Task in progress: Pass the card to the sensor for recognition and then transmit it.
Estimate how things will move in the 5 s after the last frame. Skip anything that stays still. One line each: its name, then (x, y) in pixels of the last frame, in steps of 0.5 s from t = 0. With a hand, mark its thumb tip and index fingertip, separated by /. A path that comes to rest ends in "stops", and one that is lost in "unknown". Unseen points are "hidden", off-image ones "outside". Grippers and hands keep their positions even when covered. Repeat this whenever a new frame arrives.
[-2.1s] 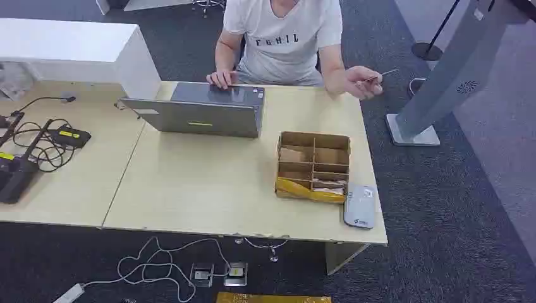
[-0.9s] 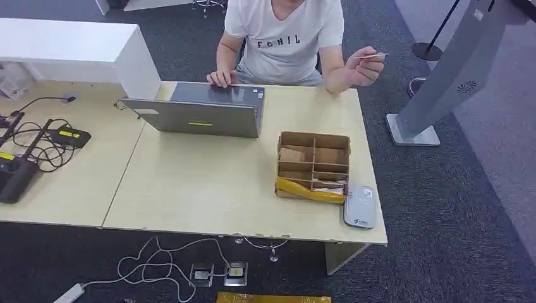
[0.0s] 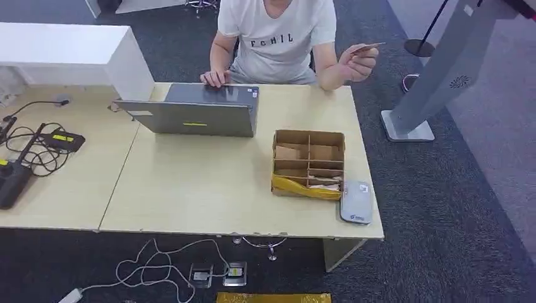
yellow patterned card: (368, 48) (391, 55) (388, 54) (385, 54) (382, 53) (392, 52) (402, 52) (402, 59) (397, 71) (399, 80) (420, 85)
tan card: (325, 178) (336, 182) (333, 180) stops
cardboard organizer box: (308, 164) (319, 166) (317, 165) stops
human hand on the left: (229, 76)/(224, 85) (240, 75)/(235, 81) (239, 75)/(233, 82) stops
human hand on the right: (366, 46)/(378, 51) (389, 52)/(399, 58) (386, 52)/(396, 58) (384, 51)/(394, 57) (382, 49)/(392, 56) (390, 50)/(400, 56) (398, 50)/(408, 57) (398, 57)/(408, 63) (399, 67)/(405, 73) (401, 75)/(405, 79) (419, 79)/(421, 85)
robot hand: outside outside outside outside outside outside (508, 80)/(529, 20) (501, 87)/(516, 33) (480, 94)/(481, 58) (460, 89)/(452, 61) (453, 93)/(449, 71)

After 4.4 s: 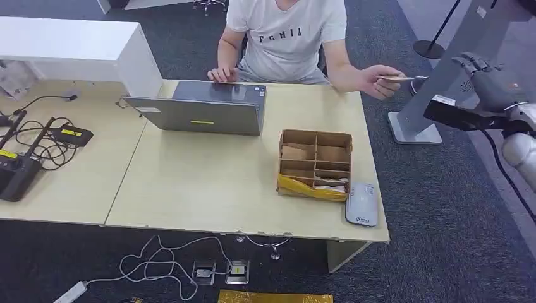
yellow patterned card: (395, 79) (416, 84) (437, 89) (451, 93) (460, 97) (454, 109) (427, 134) (409, 148) (398, 166) (391, 178) (386, 189)
human hand on the right: (398, 74)/(402, 78) (415, 78)/(418, 83) (433, 83)/(434, 89) (403, 97)/(399, 105) (305, 82)/(302, 93) (298, 86)/(296, 98) stops
robot hand: (461, 88)/(453, 59) (455, 93)/(450, 69) (448, 97)/(446, 80) (446, 100)/(447, 85) (454, 105)/(456, 89) (447, 117)/(449, 102) (421, 143)/(421, 128) (404, 157)/(402, 142) (394, 175)/(392, 160) (388, 186)/(386, 172) (383, 196)/(381, 183)

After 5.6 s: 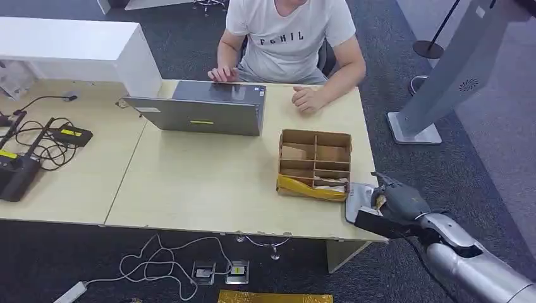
yellow patterned card: (380, 201) (372, 200) (374, 196) (414, 143) (455, 89) (448, 87) (409, 93) (363, 97) (317, 101) (309, 106) (306, 105)
human hand on the right: (295, 88)/(292, 100) (295, 87)/(293, 100) (297, 87)/(295, 100) (331, 91)/(338, 96) (393, 92)/(407, 87) (428, 89)/(440, 81) (400, 94)/(406, 87) (356, 95)/(359, 95) (312, 97)/(312, 104) (310, 104)/(312, 110) (302, 104)/(308, 111)
robot hand: (377, 208)/(374, 195) (370, 208)/(366, 195) (372, 203)/(367, 190) (411, 151)/(407, 137) (452, 99)/(447, 83) (446, 97)/(441, 81) (421, 105)/(414, 88) (405, 114)/(398, 91) (389, 123)/(383, 94) (426, 127)/(431, 93) (412, 168)/(427, 130)

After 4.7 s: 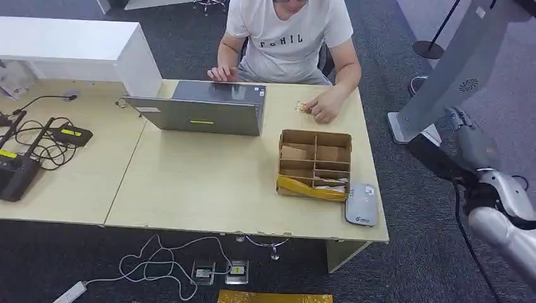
robot hand: (436, 148)/(446, 108) (396, 182)/(415, 145) (373, 191)/(385, 150) (354, 196)/(366, 153) (349, 192)/(360, 146) (347, 191)/(358, 143) (344, 192)/(355, 145) (341, 193)/(352, 148) (339, 194)/(351, 151) (335, 195)/(347, 153) (327, 198)/(338, 154)

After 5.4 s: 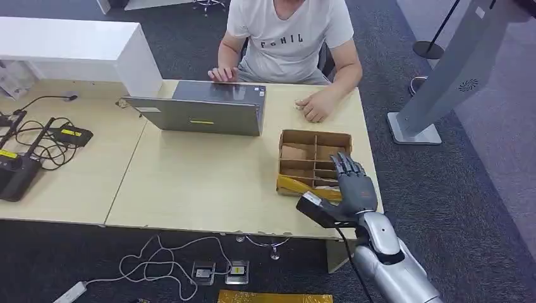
tan card: (331, 179) (331, 179) (331, 179) (331, 180) (332, 181) (330, 184) (332, 183) (346, 157) (370, 114) (375, 103) (370, 112)
human hand on the right: (296, 104)/(303, 112) (296, 104)/(303, 112) (296, 104)/(303, 112) (296, 104)/(303, 112) (296, 104)/(303, 112) (296, 103)/(303, 112) (296, 103)/(303, 112) (309, 98)/(313, 111) (329, 90)/(331, 110) (349, 96)/(355, 107) (366, 109)/(380, 104)
robot hand: (320, 200)/(332, 156) (320, 200)/(332, 157) (321, 200)/(332, 158) (324, 195)/(332, 165) (328, 190)/(330, 173) (320, 188)/(326, 181) (325, 188)/(328, 179) (344, 161)/(349, 150) (377, 117)/(383, 101) (383, 106)/(390, 89) (373, 116)/(381, 99)

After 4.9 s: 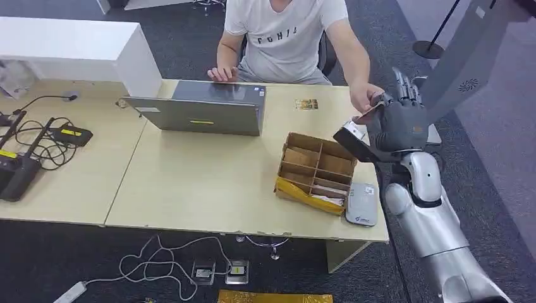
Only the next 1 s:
tan card: (370, 111) (370, 115) (331, 102)
human hand on the right: (366, 108)/(379, 103) (368, 112)/(380, 109) (327, 98)/(334, 103)
robot hand: (374, 115)/(380, 99) (371, 120)/(382, 102) (372, 139)/(386, 90)

